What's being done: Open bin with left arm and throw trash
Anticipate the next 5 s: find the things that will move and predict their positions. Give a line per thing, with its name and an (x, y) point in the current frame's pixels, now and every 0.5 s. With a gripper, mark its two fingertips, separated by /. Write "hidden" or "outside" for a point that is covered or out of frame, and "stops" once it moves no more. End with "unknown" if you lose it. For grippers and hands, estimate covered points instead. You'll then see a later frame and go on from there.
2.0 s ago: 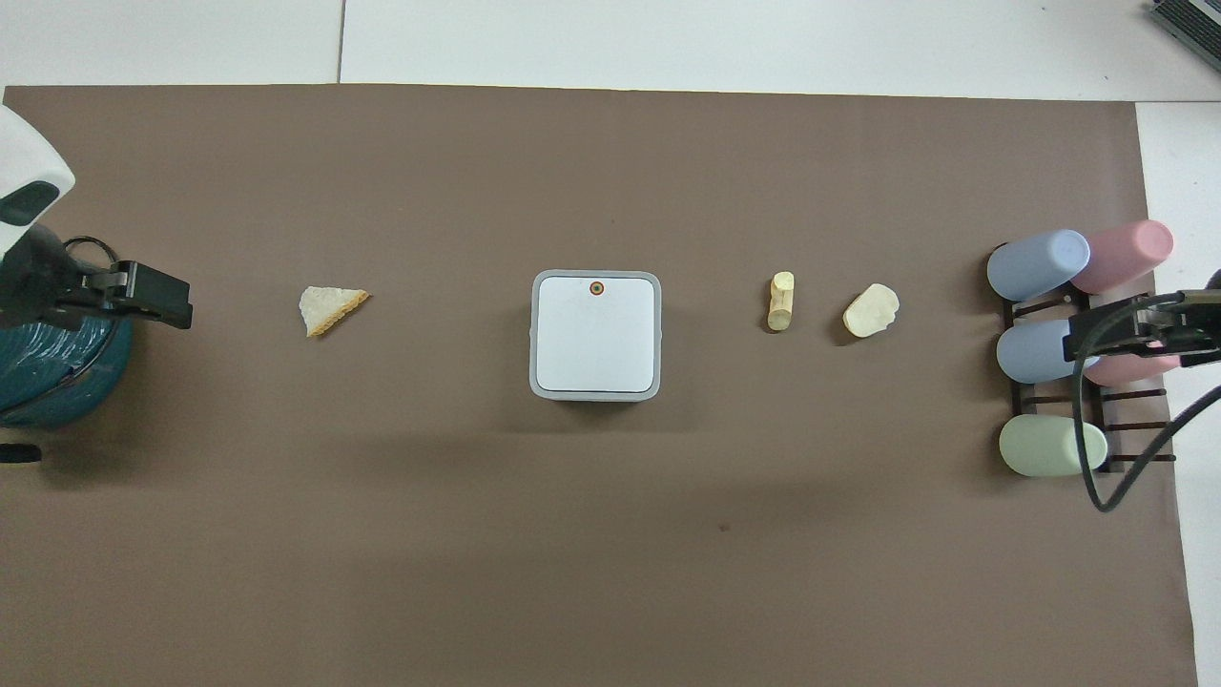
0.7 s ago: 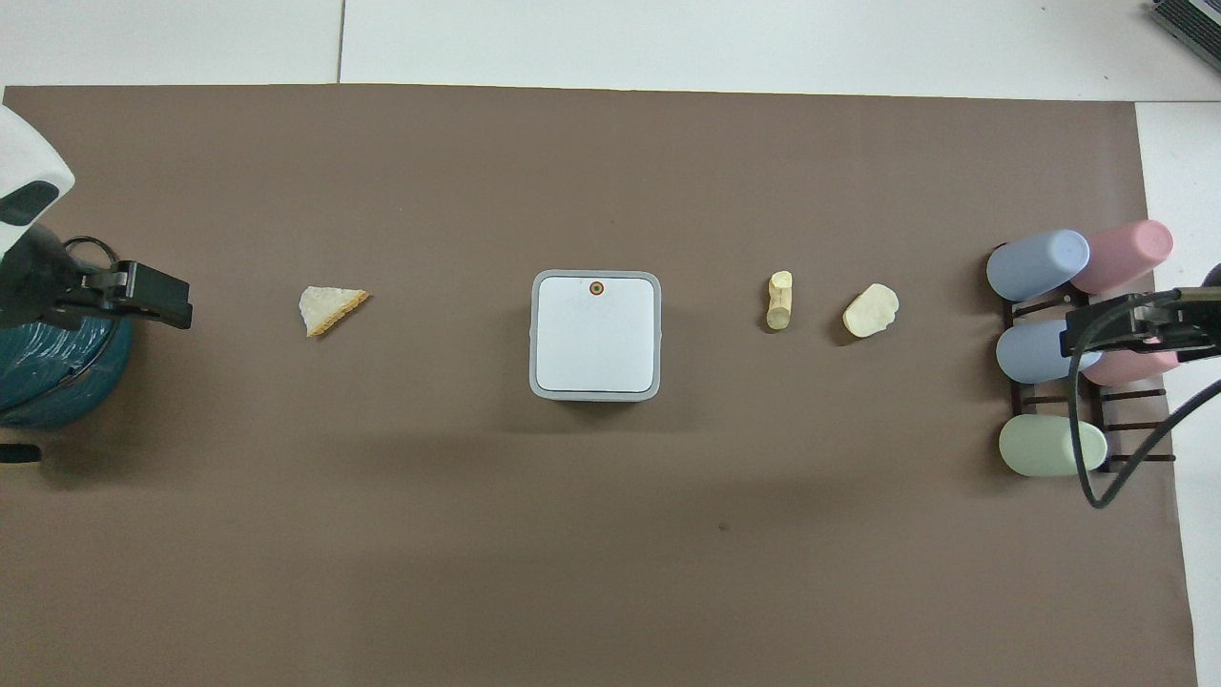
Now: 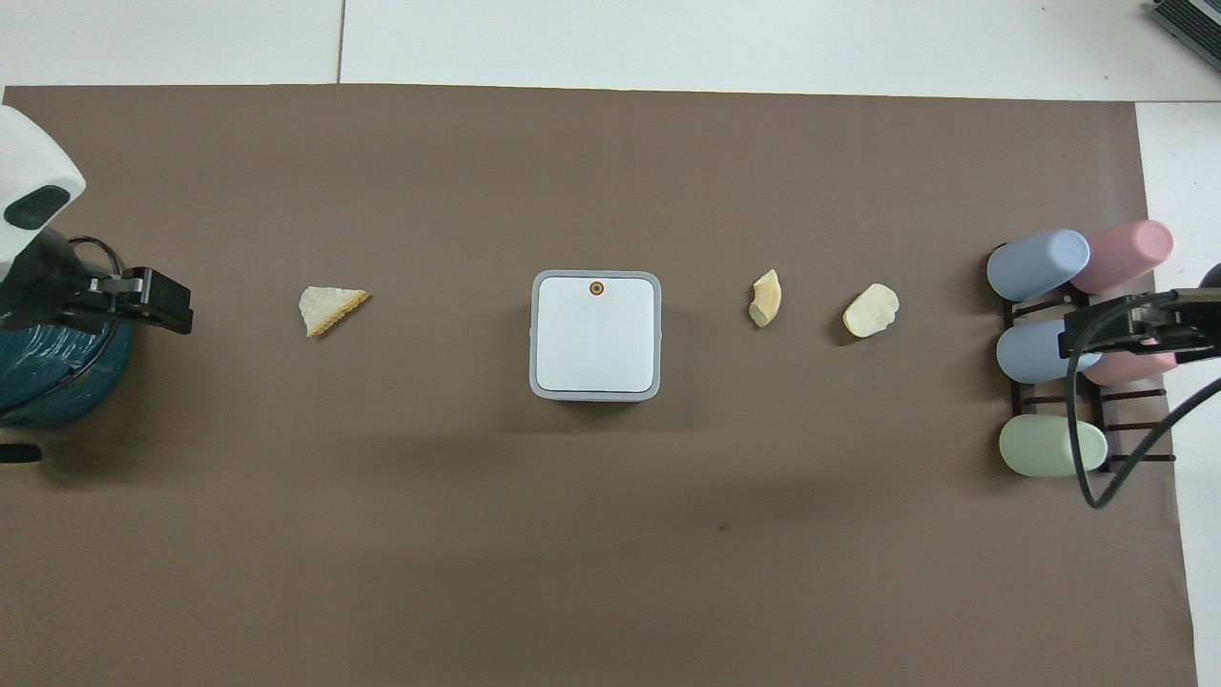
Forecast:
small beige food scrap: (765, 298) (765, 298) (765, 298) (765, 298) (765, 298) (765, 298) (767, 298) (777, 298) (794, 292) (813, 285) (822, 285)
robot's left gripper: (181, 318)/(88, 319) (166, 336)/(163, 336) (200, 335)/(199, 335) (295, 342)/(294, 343) (415, 318)/(414, 319) (484, 279)/(483, 280) (520, 255)/(519, 256) (574, 276)/(574, 277) (593, 293)/(593, 294) (597, 298)/(597, 299) (567, 283)/(567, 284)
robot's right gripper: (1179, 350)/(1069, 345) (1178, 345)/(1069, 341) (1172, 335)/(1063, 331) (1090, 300)/(997, 298) (935, 268)/(862, 268) (828, 277)/(762, 277) (794, 290)/(740, 290) (777, 295)/(767, 294) (801, 275)/(795, 275) (810, 271)/(804, 271) (834, 270)/(828, 270)

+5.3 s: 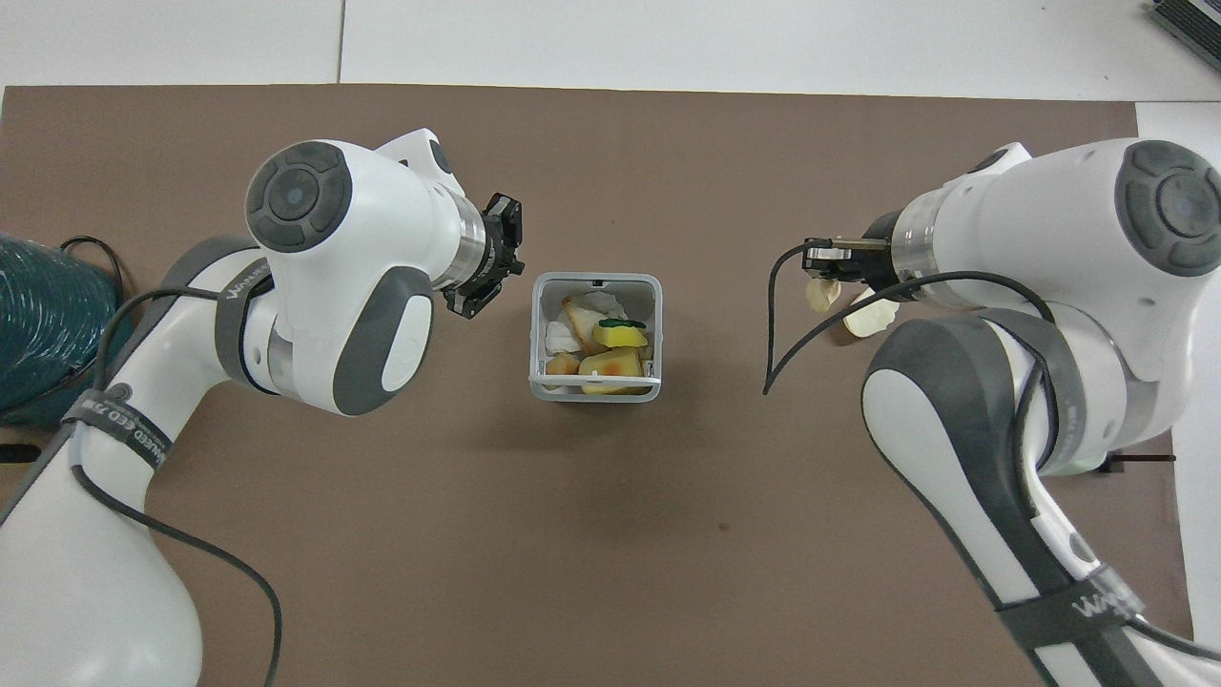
triangular bread piece: hidden hidden (330, 309) (330, 309) (330, 309) (330, 309) (333, 309) (337, 309) (337, 307) (330, 298) (345, 282)
small beige food scrap: (824, 286) (718, 292) (629, 303) (598, 322) (588, 322) stops
robot's left gripper: (514, 261)/(513, 262) (437, 259)/(437, 260) (376, 275)/(375, 276) (334, 285)/(333, 285) (333, 282)/(312, 278) (340, 290)/(299, 281) (353, 311)/(291, 295) (358, 319)/(297, 303) (338, 311)/(317, 305) (331, 305)/(321, 303) (316, 284)/(306, 282)
robot's right gripper: (826, 270)/(820, 269) (711, 271)/(705, 269) (631, 298)/(626, 297) (630, 323)/(601, 317) (652, 323)/(582, 308) (655, 315)/(583, 299) (828, 266)/(752, 252) (909, 276)/(837, 286) (913, 288)/(844, 299) (901, 307)/(838, 315) (881, 316)/(866, 317)

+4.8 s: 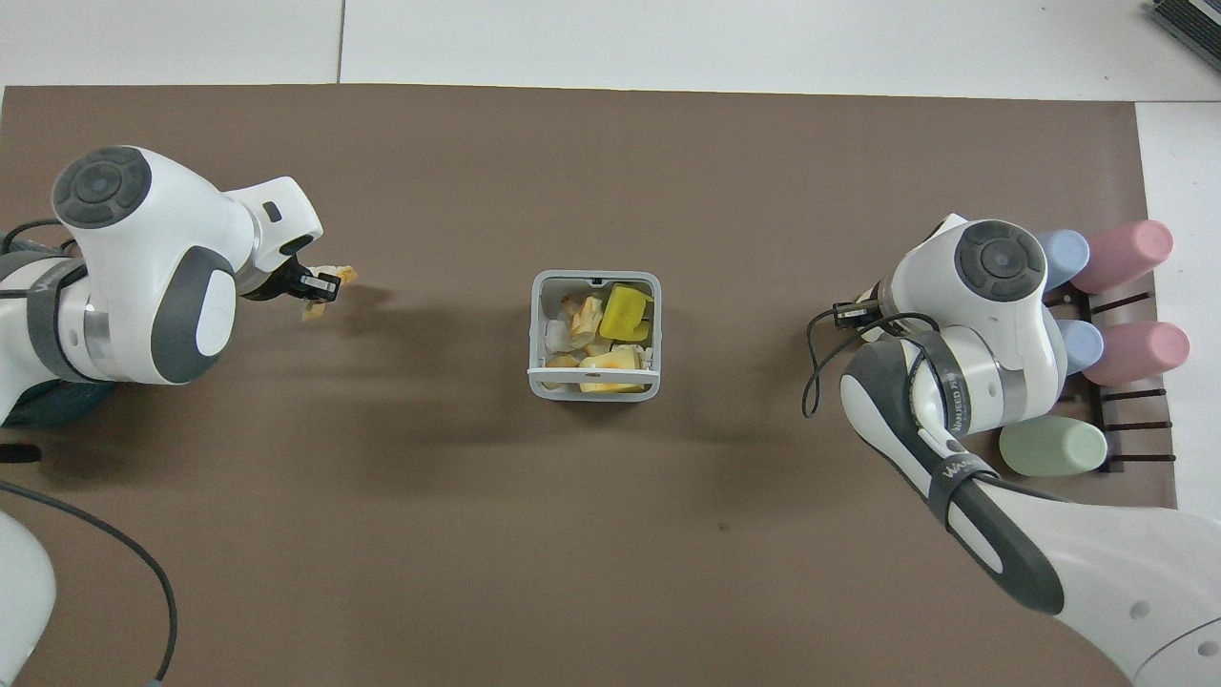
triangular bread piece: (322, 288) (375, 273) (493, 308) (576, 329) stops
pale oval food scrap: (876, 315) (876, 313) (887, 293) (852, 252) (766, 259) (759, 260) (748, 260) (686, 269) (610, 308) (594, 330) (614, 342)
robot's left gripper: (318, 292)/(308, 289) (371, 280)/(359, 280) (487, 310)/(476, 313) (566, 332)/(554, 337) (581, 326)/(550, 342) (591, 322)/(551, 348) (597, 313)/(543, 351) (525, 261)/(474, 306) (367, 247)/(305, 283) (239, 293)/(157, 305) (207, 352)/(109, 343)
robot's right gripper: (887, 315)/(854, 319) (880, 315)/(866, 316) (890, 289)/(880, 289) (853, 260)/(844, 258) (769, 271)/(760, 267) (760, 273)/(751, 269) (759, 273)/(751, 268) (677, 275)/(668, 270) (609, 310)/(601, 305) (612, 335)/(580, 317) (633, 335)/(570, 299)

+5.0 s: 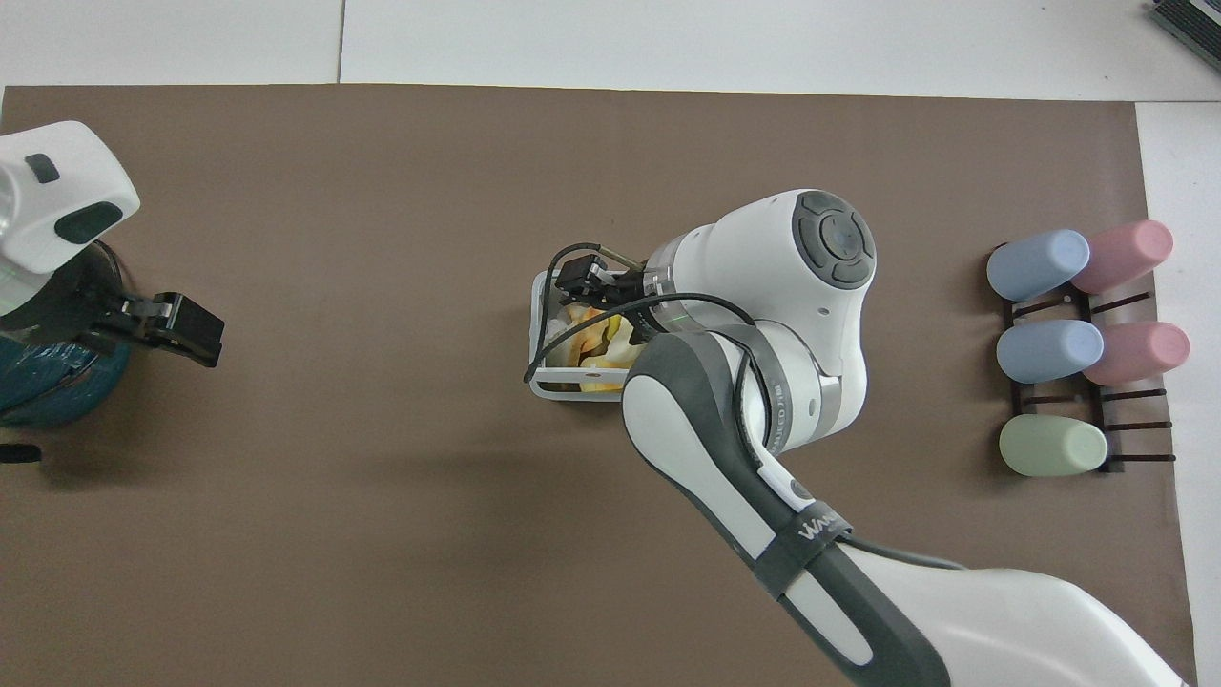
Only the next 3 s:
robot's left gripper: (207, 352)/(109, 343) (218, 361)/(115, 349) (219, 341)/(117, 330) (223, 325)/(120, 315) (198, 319)/(95, 315) stops
robot's right gripper: (633, 335)/(570, 299) (751, 263)/(674, 239) (966, 243)/(878, 231) (1141, 297)/(1039, 288) (1177, 323)/(1068, 318) (1176, 345)/(1067, 341) (1179, 347)/(1069, 342)

